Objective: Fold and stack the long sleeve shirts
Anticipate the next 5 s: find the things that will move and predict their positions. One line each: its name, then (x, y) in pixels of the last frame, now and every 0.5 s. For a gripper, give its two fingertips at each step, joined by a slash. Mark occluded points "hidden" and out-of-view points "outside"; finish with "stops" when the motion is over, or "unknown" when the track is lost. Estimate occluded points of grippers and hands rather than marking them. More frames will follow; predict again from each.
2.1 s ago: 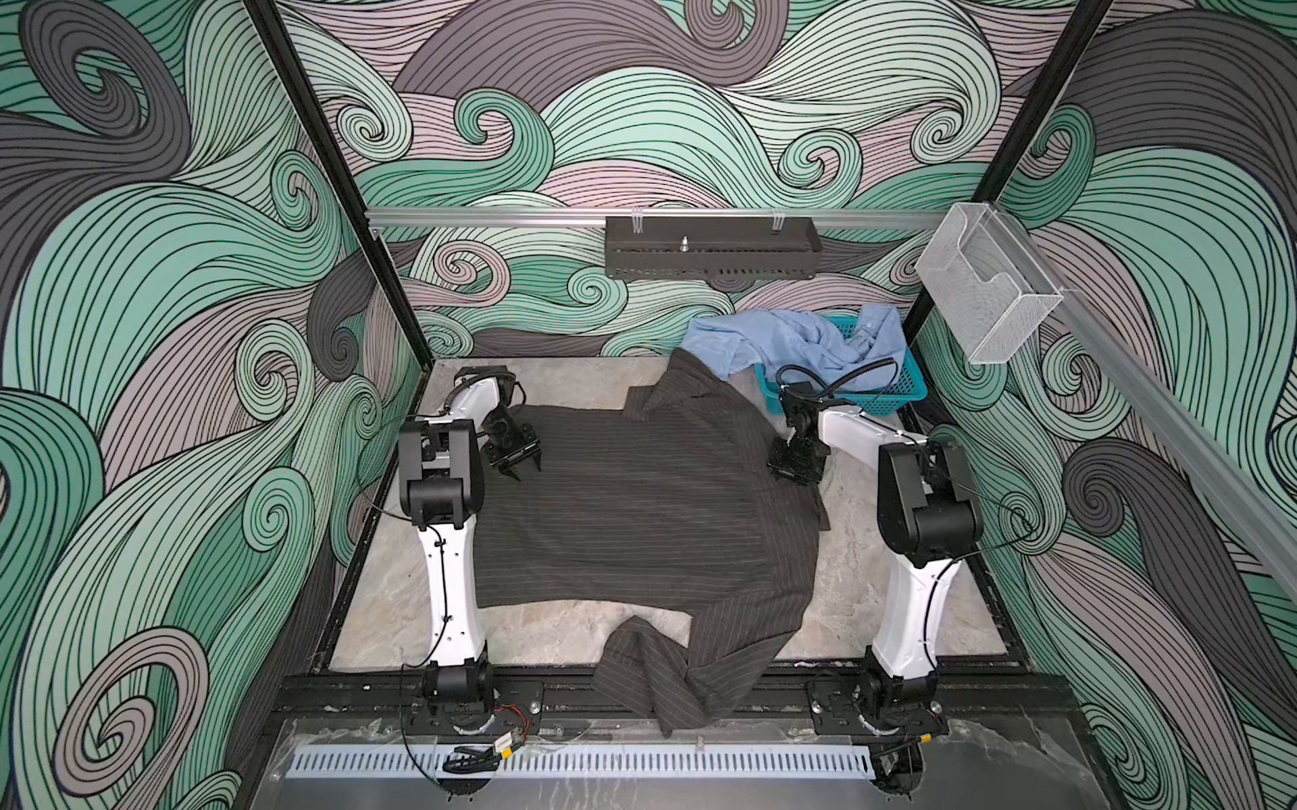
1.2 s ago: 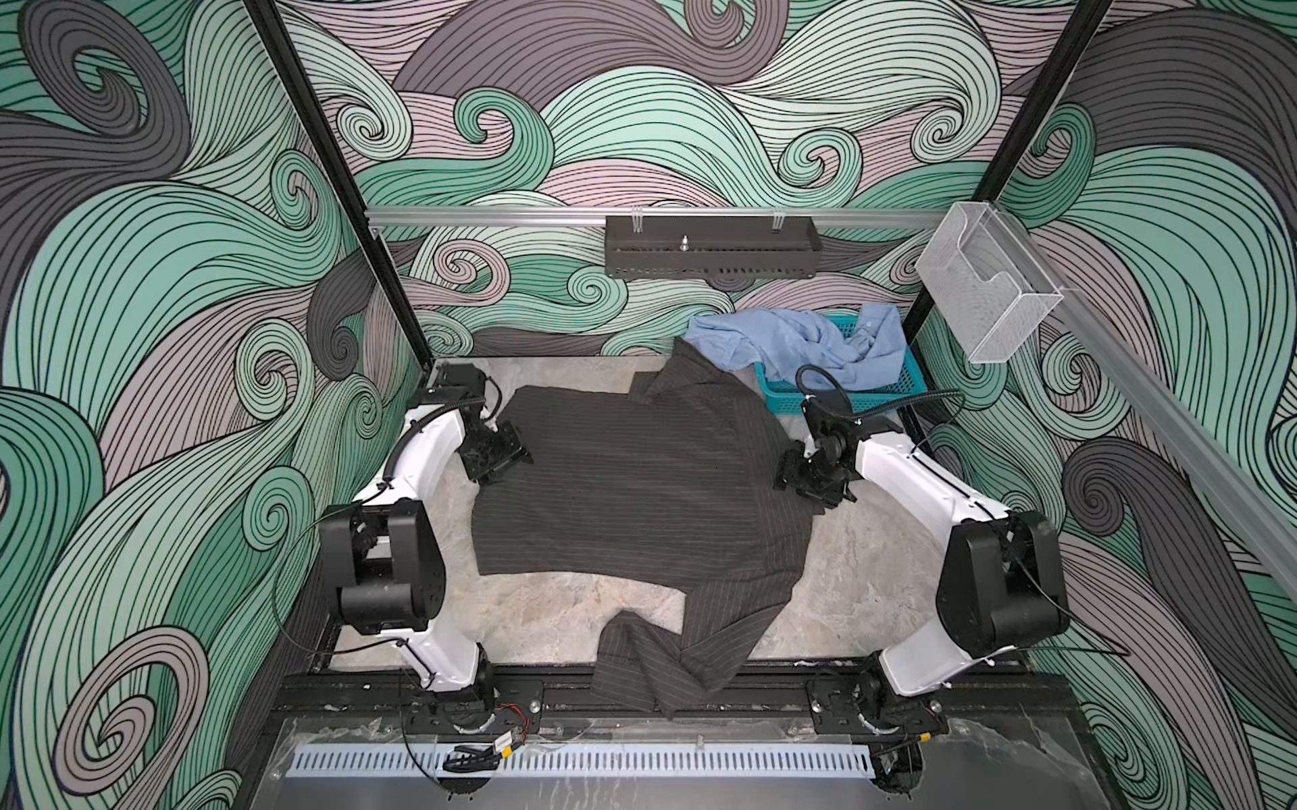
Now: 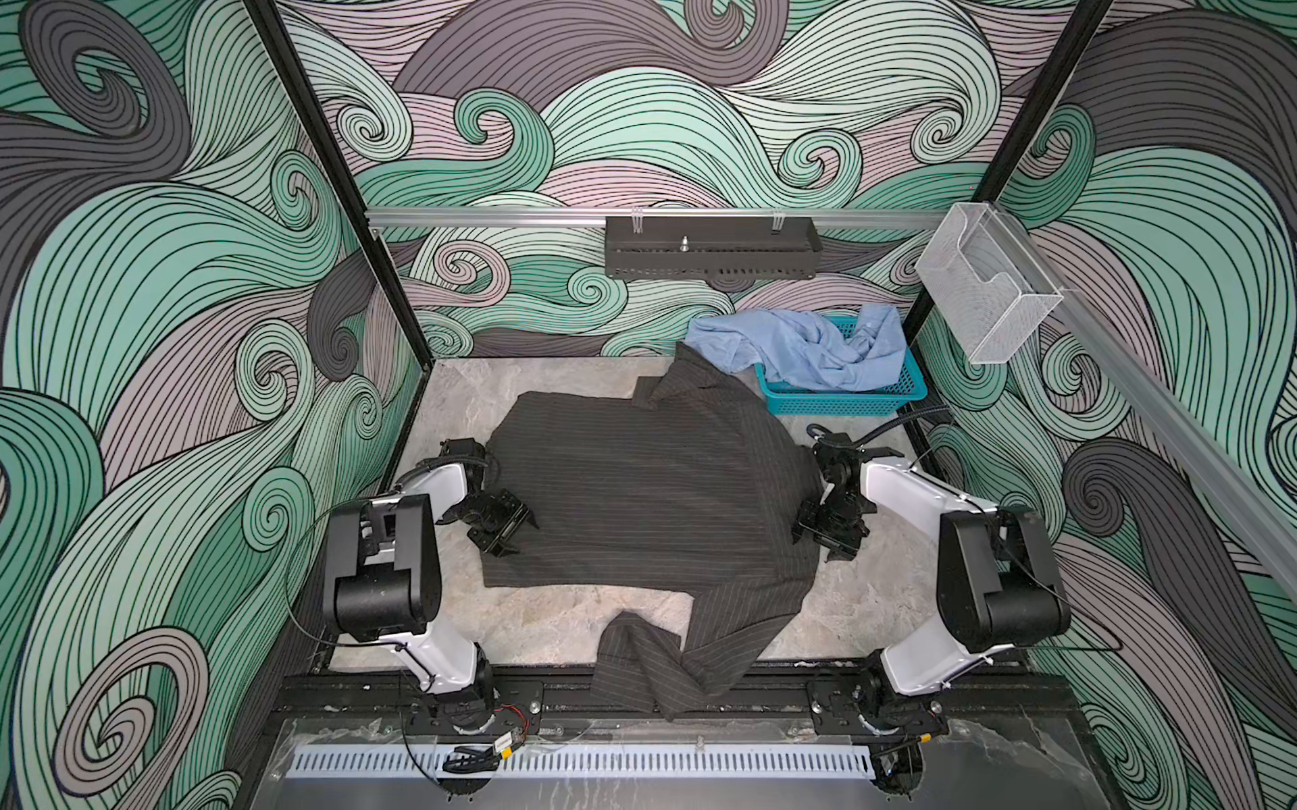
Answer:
left gripper: (515, 553)/(537, 526) (493, 563)/(517, 530) (487, 580)/(510, 549) (487, 593)/(506, 567) (488, 581)/(503, 564) (489, 573)/(500, 561) (492, 577)/(504, 564) (494, 572)/(503, 564) (494, 570)/(503, 561) (490, 546)/(499, 538) (491, 517)/(499, 509)
right gripper: (792, 541)/(825, 559) (801, 541)/(833, 561) (800, 546)/(831, 566) (796, 551)/(826, 571) (794, 556)/(824, 576) (791, 583)/(821, 602) (775, 616)/(805, 636) (753, 627)/(779, 644) (755, 619)/(768, 630) (750, 572)/(759, 580) (758, 525)/(766, 533)

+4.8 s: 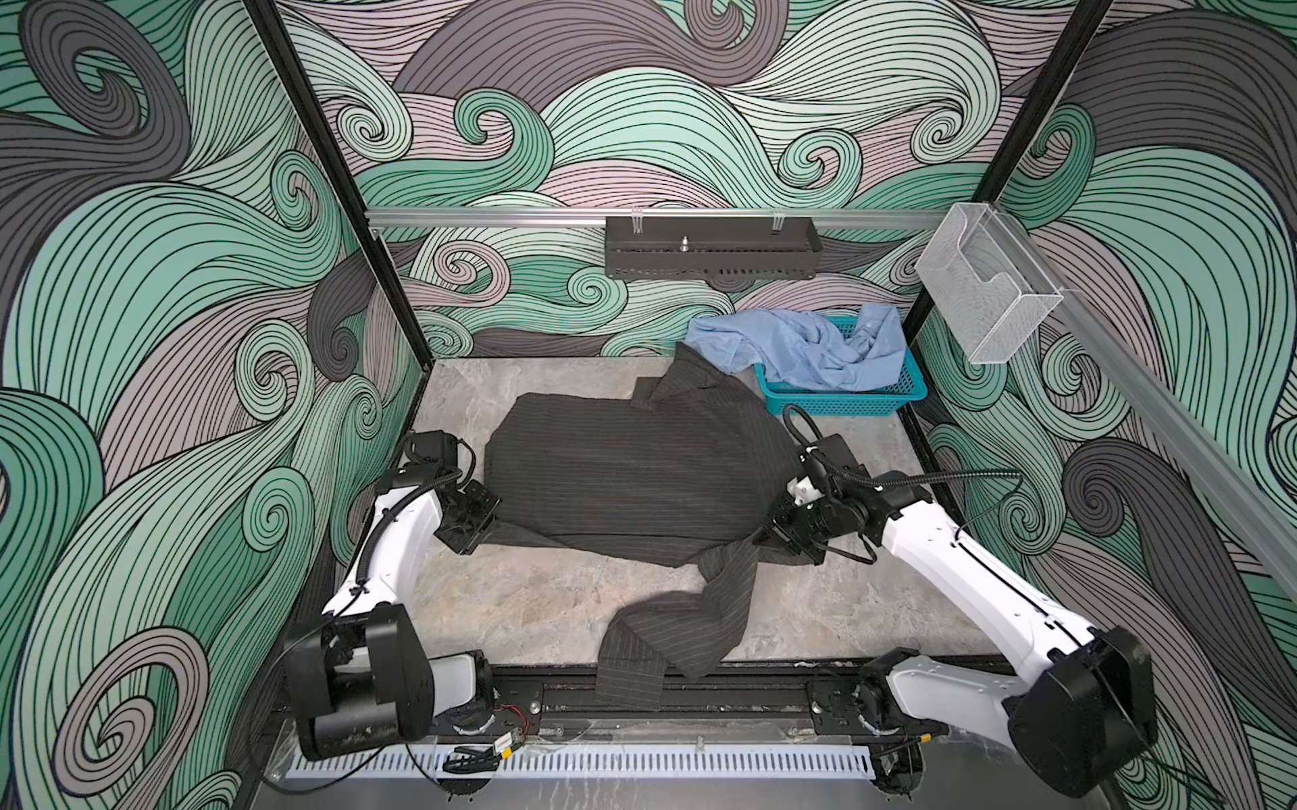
dark pinstriped long sleeve shirt: (659, 496) (659, 492) (662, 489) (664, 488) (665, 488) (665, 488) (665, 488) (665, 488) (666, 488) (660, 475) (657, 460)
left gripper: (490, 526)/(499, 518) (492, 502)/(501, 494) (498, 489)/(506, 481) (499, 487)/(507, 479) (497, 491)/(511, 475) (509, 467)/(532, 451) (592, 581)/(609, 571) (611, 622)/(635, 619) (620, 626)/(634, 624) (633, 483)/(642, 476) (618, 409)/(624, 403)
right gripper: (756, 533)/(764, 541) (762, 512)/(770, 520) (759, 477)/(767, 483) (756, 465)/(764, 471) (752, 459)/(770, 471) (764, 461)/(788, 475) (773, 499)/(797, 513) (774, 503)/(798, 517) (777, 499)/(802, 515) (778, 505)/(801, 518) (781, 512)/(803, 521)

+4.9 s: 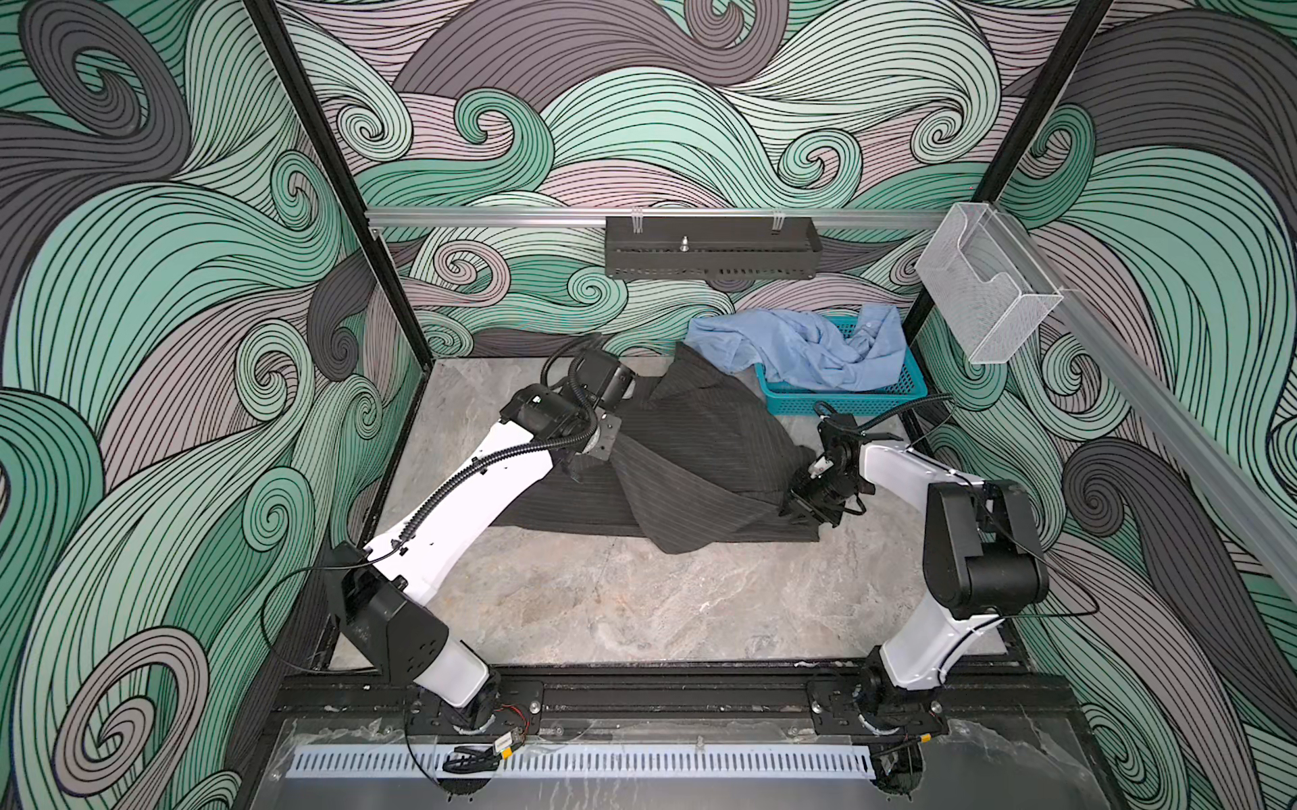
left gripper: (614, 425)/(620, 419) (632, 344)/(638, 338) (604, 450)/(612, 443) (562, 518)/(572, 511) (556, 534)/(564, 523) (544, 547)/(552, 532) (525, 545)/(537, 526) (542, 531)/(554, 511) (571, 504)/(586, 484) (589, 497)/(603, 479) (605, 489)/(616, 473)
right gripper: (780, 510)/(803, 520) (784, 516)/(803, 522) (786, 516)/(805, 522) (776, 512)/(794, 518) (722, 488)/(744, 496) (657, 479)/(679, 487) (591, 505)/(607, 512) (601, 488)/(615, 494) (622, 464)/(632, 470) (619, 450)/(628, 456) (617, 437)/(625, 443)

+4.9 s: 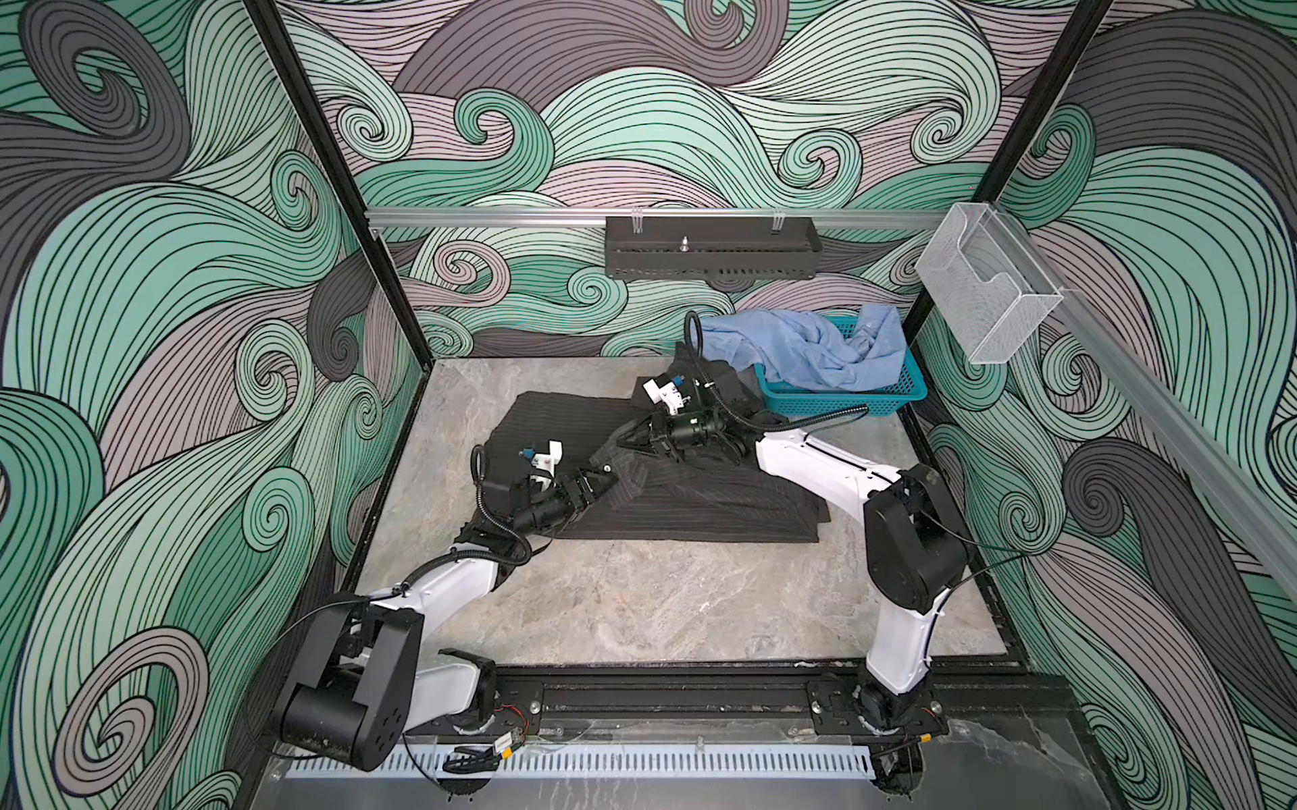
left gripper: (604, 492)/(616, 476) (608, 478)/(618, 463) (611, 463)/(618, 452) (602, 458)/(608, 448) (574, 453)/(580, 444) (574, 405)/(579, 397) (594, 347)/(598, 339) (585, 356)/(589, 349) (544, 417)/(548, 411) (520, 457)/(524, 451) (519, 481)/(523, 473)
right gripper: (616, 439)/(624, 446) (622, 429)/(629, 435) (624, 425)/(630, 431) (631, 426)/(639, 439) (668, 438)/(685, 452) (732, 481)/(752, 492) (777, 515)/(794, 525) (786, 512)/(801, 522) (794, 512)/(809, 520) (798, 512)/(813, 520) (801, 511)/(819, 524)

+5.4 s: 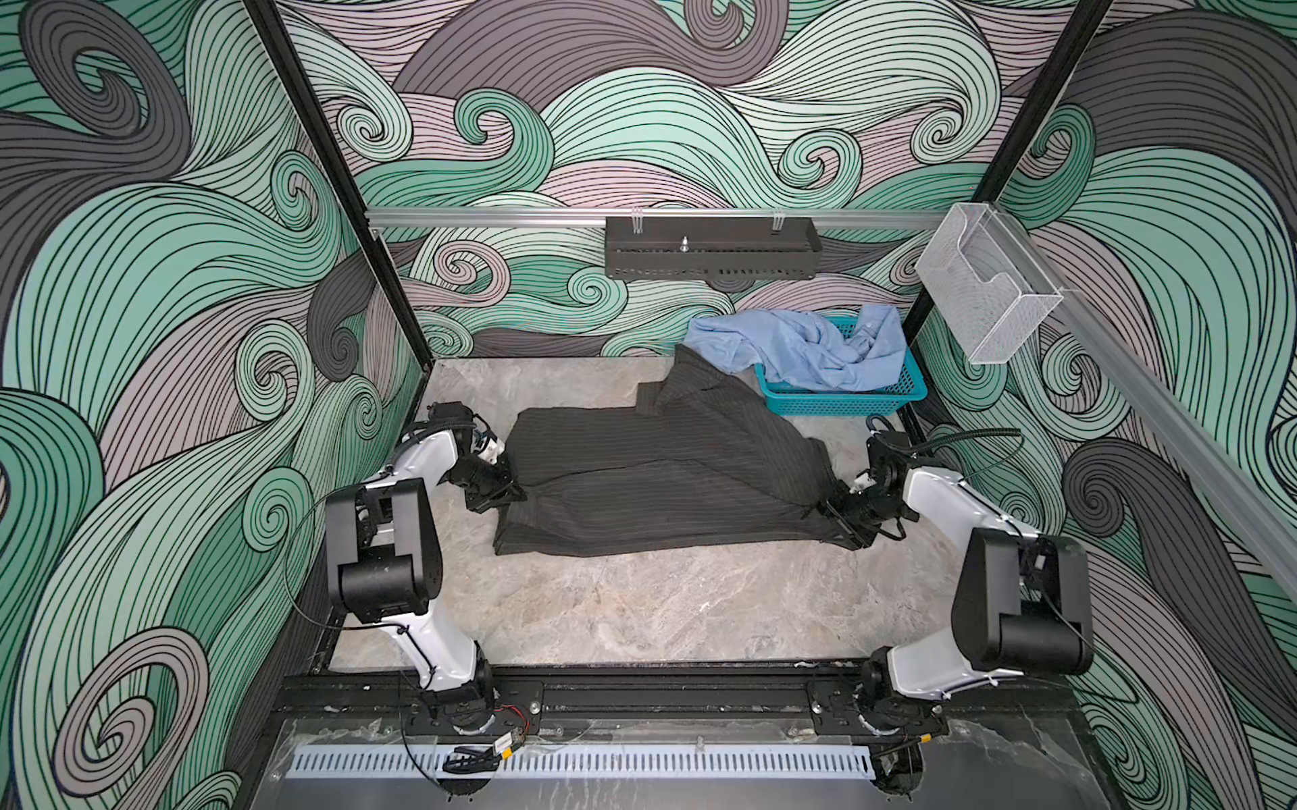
dark pinstriped long sleeve shirt: (663, 472) (663, 472) (665, 474) (665, 474) (665, 474) (670, 494) (677, 522) stops
left gripper: (519, 500)/(525, 492) (521, 497)/(527, 489) (519, 492)/(529, 484) (507, 507)/(527, 497) (529, 499)/(569, 489) (519, 545)/(560, 535) (508, 547)/(550, 532) (508, 442)/(544, 429) (519, 450)/(551, 441) (525, 448)/(549, 441) (530, 446)/(546, 443)
right gripper: (809, 512)/(831, 535) (789, 495)/(815, 512) (806, 515)/(824, 531) (801, 516)/(821, 531) (753, 484)/(785, 495) (755, 523)/(789, 532) (768, 545)/(804, 553) (736, 427)/(771, 437) (697, 409)/(732, 415) (693, 417)/(726, 423) (707, 408)/(726, 412)

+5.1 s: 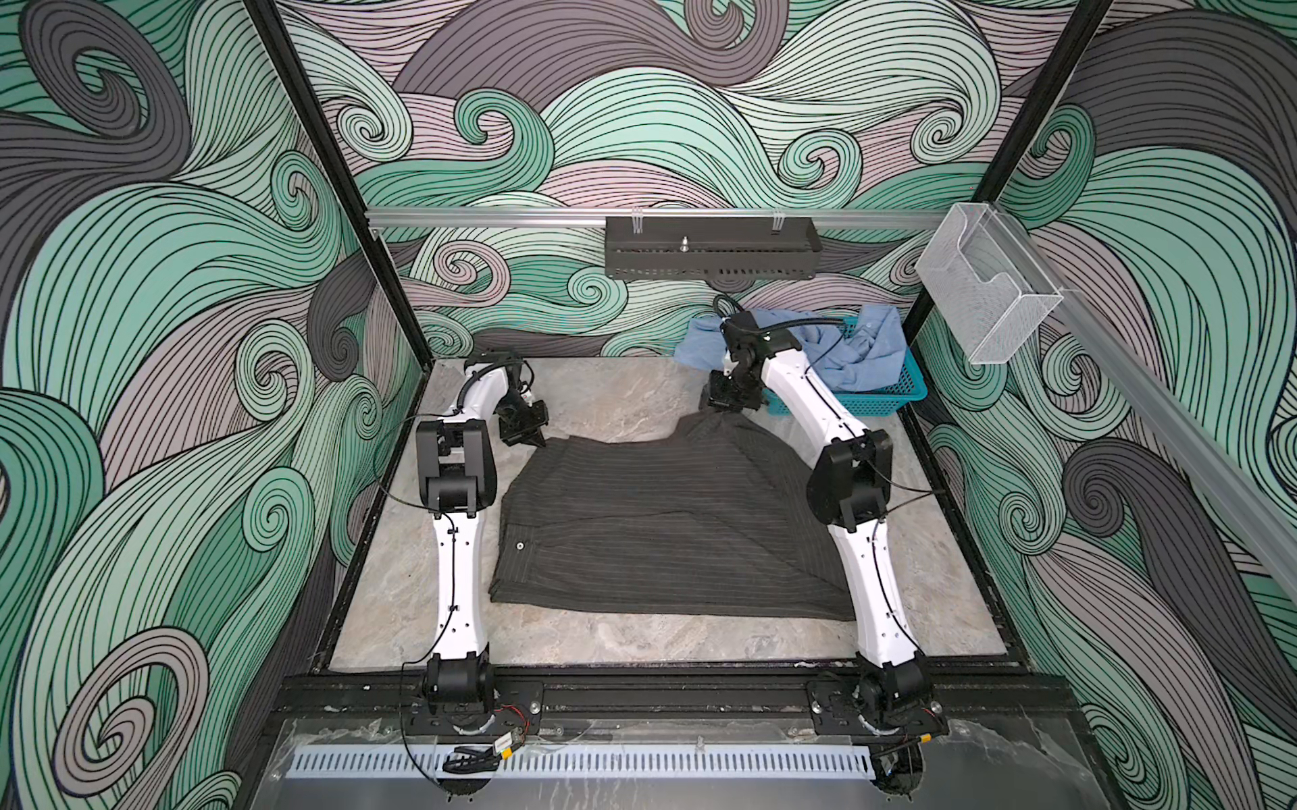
right gripper: (711, 405)/(726, 409) (724, 392)/(736, 397) (711, 411)/(727, 415) (725, 406)/(746, 414) (739, 402)/(765, 412) (739, 403)/(764, 414) (719, 407)/(740, 418) (713, 402)/(734, 412) stops

